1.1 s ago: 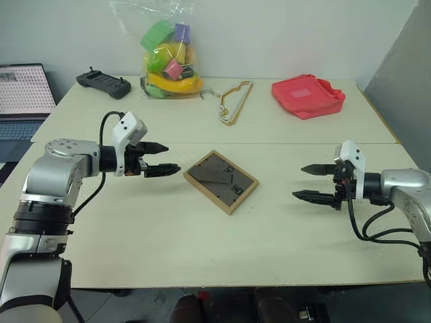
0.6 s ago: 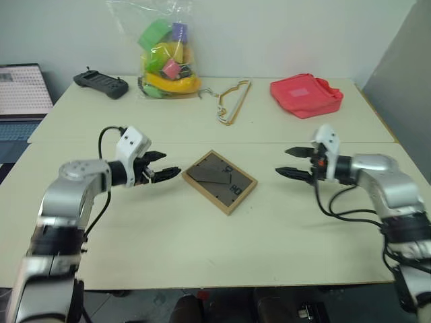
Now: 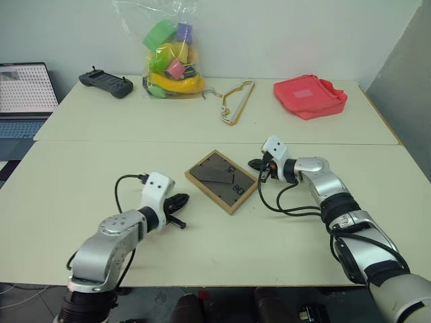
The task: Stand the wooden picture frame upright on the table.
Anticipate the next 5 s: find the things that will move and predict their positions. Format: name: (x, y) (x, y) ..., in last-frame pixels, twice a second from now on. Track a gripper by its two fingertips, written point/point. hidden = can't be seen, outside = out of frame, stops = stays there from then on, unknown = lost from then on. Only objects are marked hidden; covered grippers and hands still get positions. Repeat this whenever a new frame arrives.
wooden picture frame: (221, 182) (230, 184) (236, 201) (240, 203) (238, 203) (234, 205) (224, 211) (226, 199) (225, 165) (231, 164) (232, 168)
left gripper: (188, 196)/(189, 198) (205, 192)/(206, 194) (211, 197)/(211, 199) (212, 204)/(213, 205) (207, 209)/(210, 206) (215, 227)/(222, 221) (224, 226)/(230, 220) (225, 219)/(227, 216) (224, 188)/(226, 185) (227, 188)/(230, 185) (228, 192)/(231, 189)
right gripper: (249, 162)/(248, 164) (251, 174)/(251, 176) (261, 203)/(260, 205) (263, 197)/(263, 199) (263, 192)/(263, 194) (255, 194)/(255, 196) (244, 197)/(244, 199) (251, 184)/(250, 188) (249, 147)/(242, 160) (225, 142)/(213, 164) (230, 145)/(219, 167)

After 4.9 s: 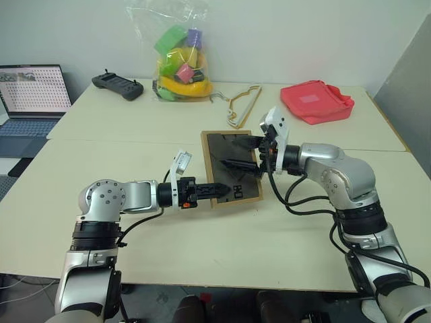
wooden picture frame: (232, 168) (231, 169) (229, 170) (230, 170) (229, 170) (228, 173) (227, 172) (237, 167) (240, 179) (246, 180) (246, 135)
left gripper: (228, 192)/(231, 189) (228, 192)/(230, 190) (226, 194)/(228, 191) (226, 194)/(229, 192) (226, 194)/(228, 192) (224, 196)/(227, 194) (223, 196)/(226, 193) (226, 191)/(230, 188) (229, 204)/(232, 202) (232, 205)/(236, 203) (196, 166)/(213, 174)
right gripper: (232, 141)/(220, 161) (222, 160)/(215, 187) (233, 142)/(218, 164) (220, 160)/(213, 188) (230, 149)/(216, 170) (234, 151)/(221, 174) (261, 157)/(252, 179) (265, 129)/(258, 159) (246, 153)/(252, 174) (251, 160)/(251, 166) (249, 147)/(246, 155)

